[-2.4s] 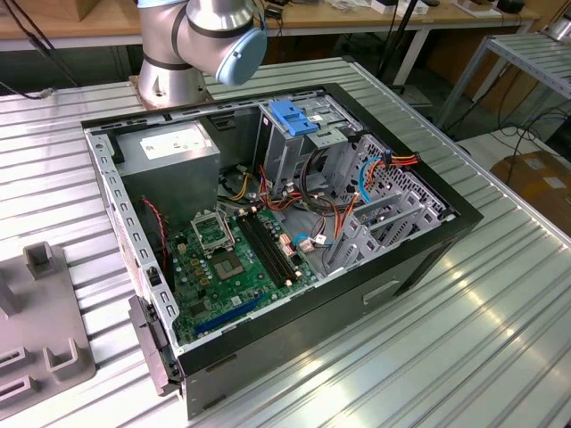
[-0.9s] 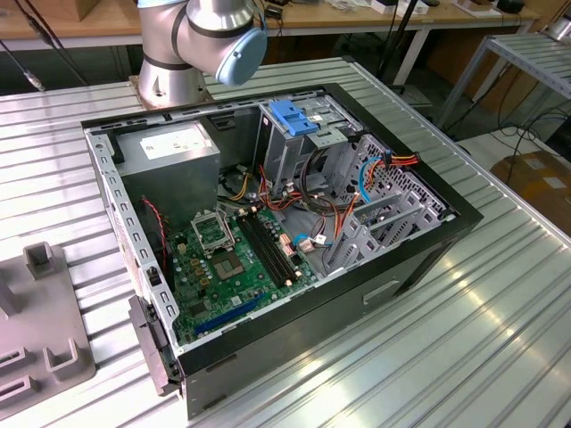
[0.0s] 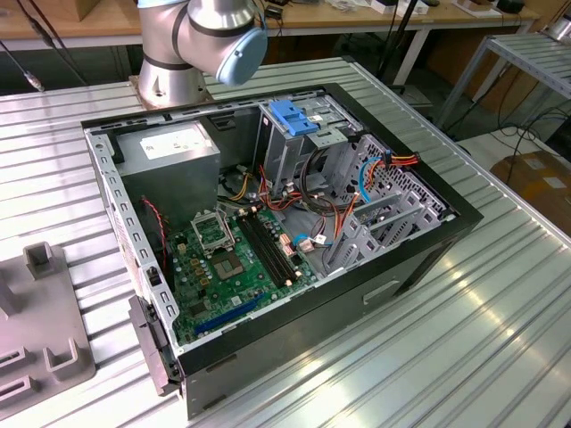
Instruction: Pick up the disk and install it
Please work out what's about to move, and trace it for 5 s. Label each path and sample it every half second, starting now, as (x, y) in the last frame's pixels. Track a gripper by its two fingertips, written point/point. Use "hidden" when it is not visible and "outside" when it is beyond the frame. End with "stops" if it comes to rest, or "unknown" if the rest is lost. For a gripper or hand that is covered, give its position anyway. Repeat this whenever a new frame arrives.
hard disk in blue caddy: hidden hidden hidden hidden hidden hidden hidden hidden hidden (16, 83) (34, 80)

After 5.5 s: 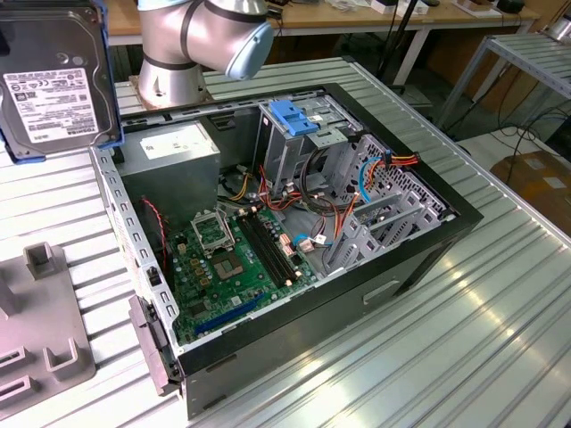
hard disk in blue caddy: (52, 78) (71, 77) (90, 75) (109, 73) (137, 72) (163, 70) (178, 70) (186, 79) (196, 93) (208, 98) (220, 102)
gripper: outside (20, 42)/(24, 58) (49, 40)/(55, 55) (75, 38)/(82, 53) (107, 37)/(115, 51) (129, 35)/(137, 49) (149, 37)/(158, 50) (158, 48)/(167, 63) (168, 61)/(178, 75) (175, 69)/(186, 85) (188, 74)/(199, 89)

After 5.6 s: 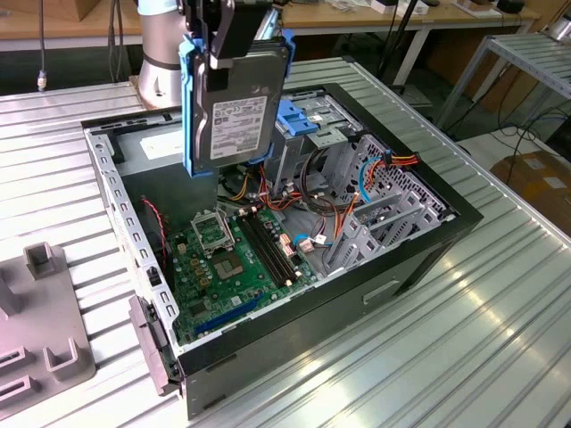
hard disk in blue caddy: (235, 107) (248, 107) (261, 106) (271, 106) (276, 106) (276, 106) (277, 107) (278, 109) (285, 117) (294, 127) (302, 137)
gripper: (207, 74)/(218, 89) (226, 75)/(238, 89) (239, 75)/(251, 89) (251, 75)/(264, 89) (252, 75)/(264, 89) (252, 75)/(264, 89) (252, 75)/(264, 89) (255, 79)/(267, 92) (261, 85)/(274, 100) (272, 98)/(286, 113) (282, 108)/(296, 125)

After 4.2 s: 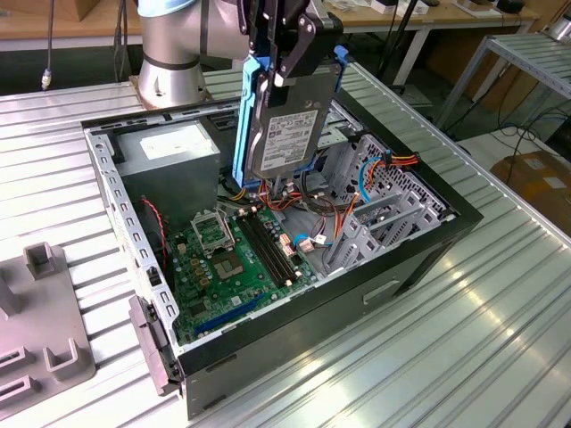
hard disk in blue caddy: (288, 120) (297, 131) (308, 138) (323, 139) (338, 141) (351, 143) (363, 146) (375, 149) (386, 152) (393, 152) (400, 152)
gripper: (265, 90)/(278, 105) (276, 103)/(290, 118) (286, 112)/(301, 128) (297, 113)/(312, 129) (316, 111)/(332, 126) (332, 111)/(347, 126) (344, 120)/(361, 135) (359, 122)/(376, 137) (372, 121)/(389, 136) (383, 120)/(399, 134) (390, 122)/(407, 136)

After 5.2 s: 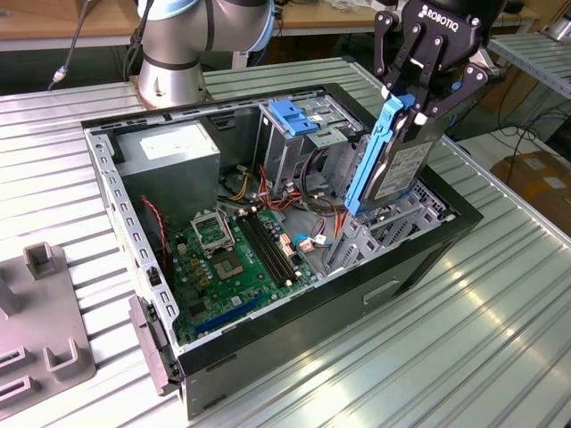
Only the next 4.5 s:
hard disk in blue caddy: (403, 152) (405, 152) (406, 152) (408, 152) (411, 151) (414, 151) (416, 155) (416, 156) (415, 159) (413, 165)
gripper: (390, 122)/(407, 136) (390, 122)/(407, 136) (390, 122)/(407, 136) (393, 122)/(410, 136) (401, 120)/(418, 133) (402, 121)/(419, 135) (404, 125)/(421, 139) (404, 126)/(421, 140) (403, 128)/(420, 142) (401, 137)/(417, 151)

